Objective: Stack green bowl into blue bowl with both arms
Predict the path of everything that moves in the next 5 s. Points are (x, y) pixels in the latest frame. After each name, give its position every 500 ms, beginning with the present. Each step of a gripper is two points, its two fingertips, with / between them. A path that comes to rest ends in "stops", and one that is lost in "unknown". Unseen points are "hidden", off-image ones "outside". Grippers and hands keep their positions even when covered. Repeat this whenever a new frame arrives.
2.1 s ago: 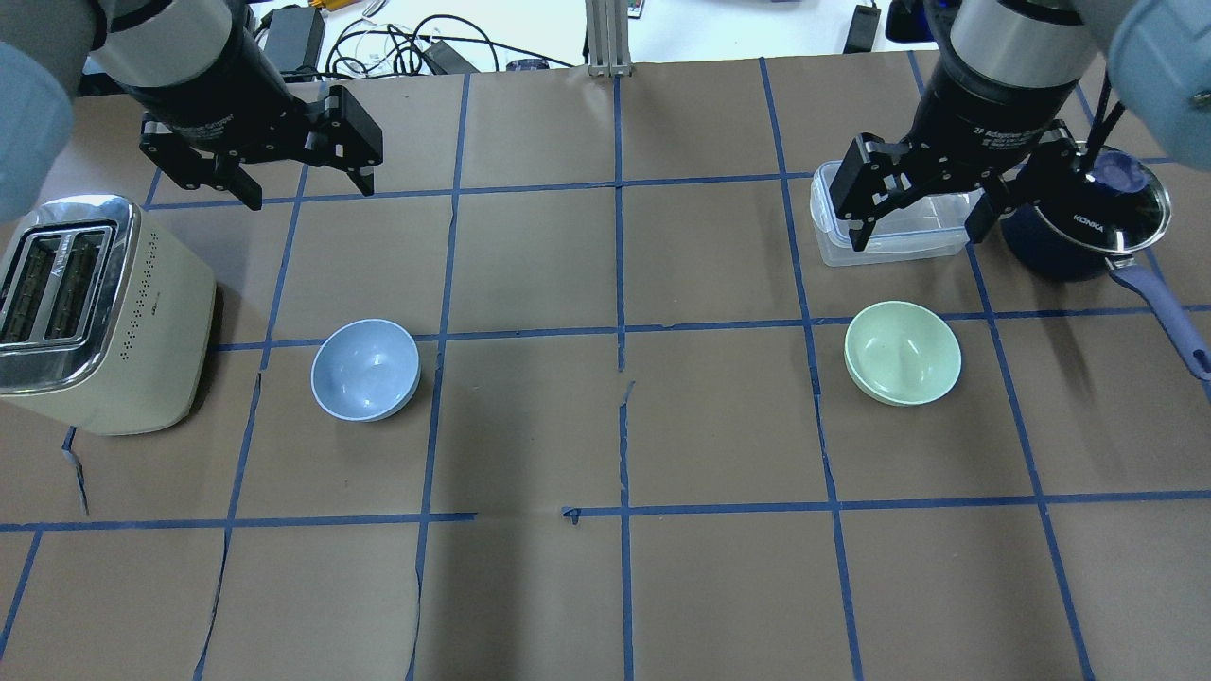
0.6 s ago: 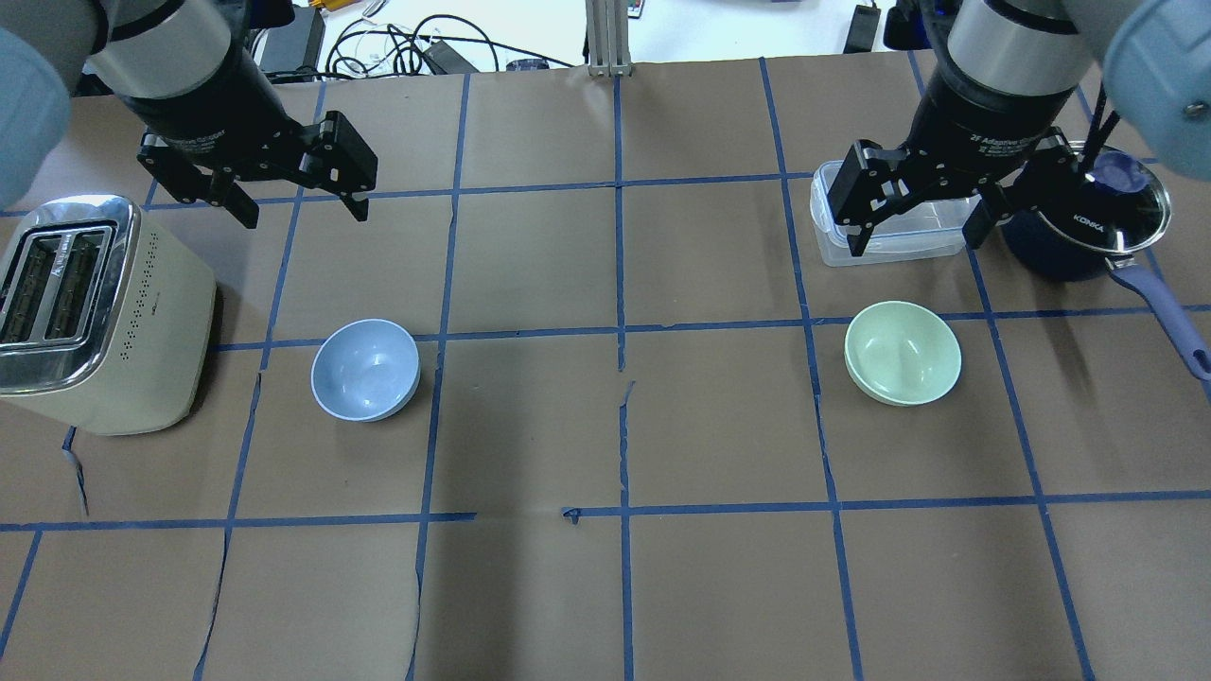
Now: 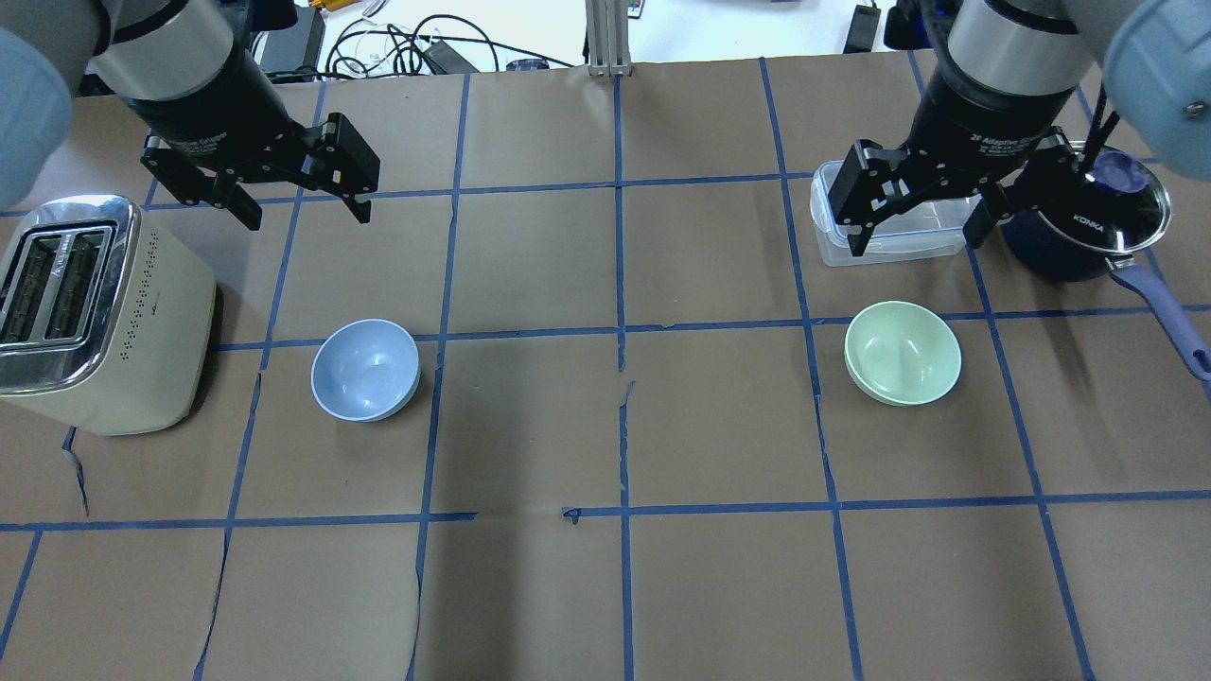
blue bowl: (365, 369) (365, 369) (365, 369) (365, 369) (365, 369) (365, 369) (365, 369) (365, 369) (399, 351) (452, 323) (554, 317)
robot's left gripper: (260, 222)/(360, 214) (259, 223)/(359, 216) (261, 223)/(361, 216) (247, 219)/(347, 210) (245, 221)/(344, 212) (230, 233)/(323, 229) (241, 288)/(315, 287) (288, 335)/(348, 334) (328, 365)/(345, 364) (389, 330)/(393, 329) (519, 323)/(523, 321)
robot's right gripper: (852, 236)/(958, 228) (853, 237)/(958, 229) (853, 237)/(958, 229) (853, 236)/(958, 229) (853, 237)/(958, 229) (853, 242)/(957, 235) (836, 248)/(929, 241) (825, 288)/(905, 285) (815, 312)/(888, 310) (810, 326)/(881, 324) (810, 343)/(877, 341)

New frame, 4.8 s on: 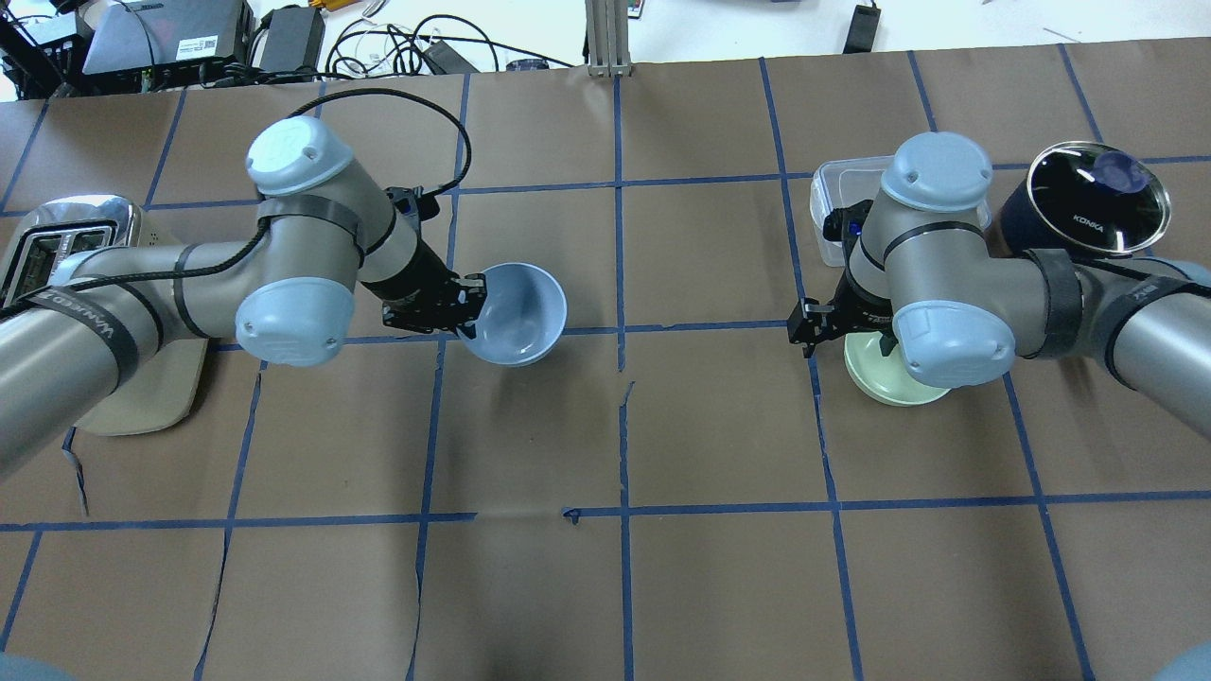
blue bowl: (513, 314) (605, 323) (617, 342) stops
green bowl: (903, 352) (903, 354) (908, 364) (899, 326) (887, 290) (782, 292) (676, 295) (642, 305) (629, 317) (617, 334) (617, 335)
robot's left gripper: (469, 323)/(472, 322) (565, 334)/(568, 332) (578, 349)/(582, 347) (556, 336)/(595, 320) (435, 255)/(502, 241) (303, 194)/(390, 186) (262, 187)/(358, 180) (236, 206)/(336, 196) (248, 211)/(347, 194) stops
robot's right gripper: (809, 335)/(879, 333) (816, 355)/(870, 354) (847, 355)/(853, 355) (857, 321)/(861, 321) (820, 268)/(824, 269) (685, 254)/(689, 254) (609, 276)/(612, 277) (590, 290)/(594, 291) (579, 302)/(583, 302) (564, 293)/(601, 301) (596, 216)/(668, 228)

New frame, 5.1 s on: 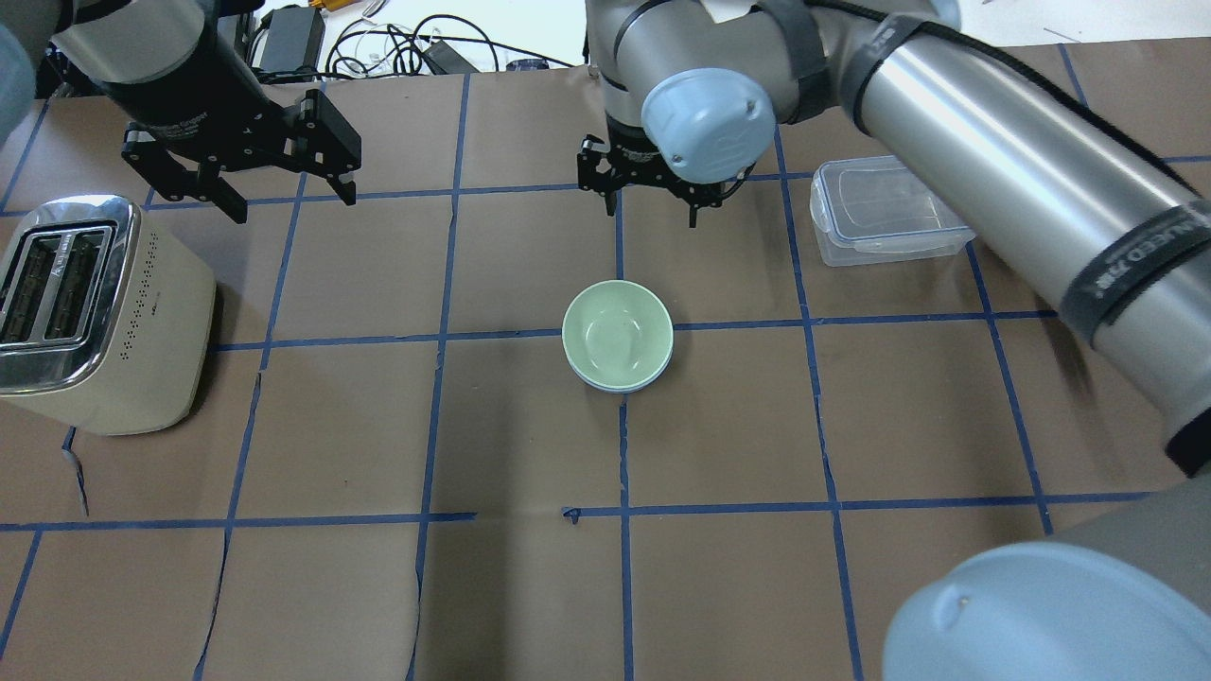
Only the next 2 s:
robot's left gripper: (247, 216)/(346, 198) (243, 203)/(343, 185) (244, 194)/(343, 176) stops
robot's right gripper: (617, 199)/(691, 209) (735, 151)/(819, 151) (809, 204)/(904, 201) (824, 230)/(926, 230) (810, 229)/(911, 232)

